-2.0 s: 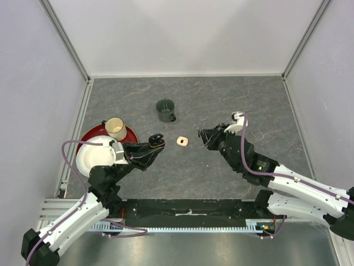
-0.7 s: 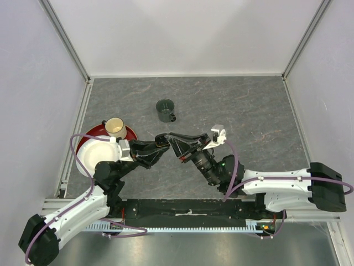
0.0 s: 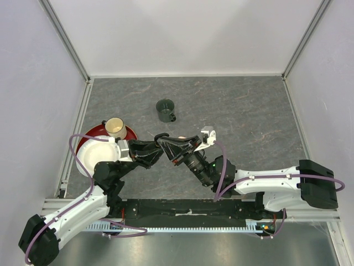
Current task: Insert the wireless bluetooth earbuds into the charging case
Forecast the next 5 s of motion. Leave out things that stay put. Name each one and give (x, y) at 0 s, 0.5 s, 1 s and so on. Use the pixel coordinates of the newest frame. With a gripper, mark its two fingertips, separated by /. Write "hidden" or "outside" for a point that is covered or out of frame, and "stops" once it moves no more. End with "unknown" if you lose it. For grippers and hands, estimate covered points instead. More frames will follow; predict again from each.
robot's right gripper: (159, 139)/(161, 137) (159, 138)/(161, 137) (158, 137)/(160, 136) (159, 138)/(161, 137) (158, 140)/(160, 139) (157, 141)/(159, 140) (157, 142)/(160, 141) (157, 144)/(161, 142) (156, 145)/(162, 141) (161, 140)/(171, 135) (173, 128)/(191, 125)

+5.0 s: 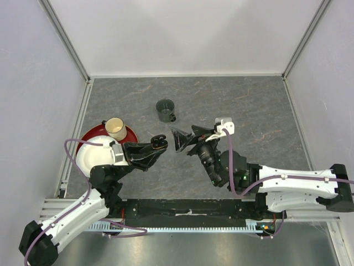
black charging case: (159, 142) (162, 145) (166, 148) (167, 147) (166, 146) (166, 146) (166, 147) (167, 151) (168, 152) (168, 151) (169, 141)
black earbud: (157, 145) (160, 147) (164, 150) (164, 149) (164, 149) (164, 149) (163, 150) (165, 154) (165, 155) hidden hidden
robot's left gripper: (164, 143)/(165, 147) (166, 146)/(168, 150) (170, 150)/(171, 154) (171, 149)/(172, 153) (170, 148)/(171, 152) (170, 148)/(171, 152) (170, 148)/(171, 153) (171, 153)/(172, 158) (172, 154)/(172, 159) (171, 151)/(172, 156) (171, 144)/(172, 147)
robot's right gripper: (173, 128)/(191, 125) (183, 123)/(200, 120) (169, 133)/(185, 127) (166, 140)/(179, 132) (164, 145)/(177, 136) (164, 145)/(177, 136) (176, 134)/(189, 126) (165, 129)/(182, 123) (165, 138)/(181, 131) (165, 142)/(181, 135) (181, 135)/(199, 133)

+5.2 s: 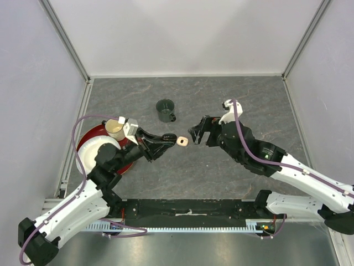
black charging case: (169, 139) (176, 141) (186, 150) (191, 154) (194, 155) (195, 156) stops
robot's left gripper: (172, 139)/(174, 142) (177, 144)/(179, 145) (189, 154)/(191, 153) (195, 154)/(197, 153) (198, 158)/(200, 156) (197, 159)/(199, 157) (194, 160)/(200, 154) (188, 160)/(197, 153) (165, 146)/(179, 143) (146, 134)/(163, 134) (139, 138)/(157, 138)
robot's right gripper: (190, 129)/(208, 128) (194, 130)/(212, 132) (195, 132)/(213, 133) (197, 133)/(216, 134) (195, 135)/(214, 135) (196, 134)/(214, 135) (197, 135)/(215, 135) (197, 135)/(215, 135) (200, 131)/(219, 133) (233, 130)/(250, 137) (251, 135)/(269, 141)

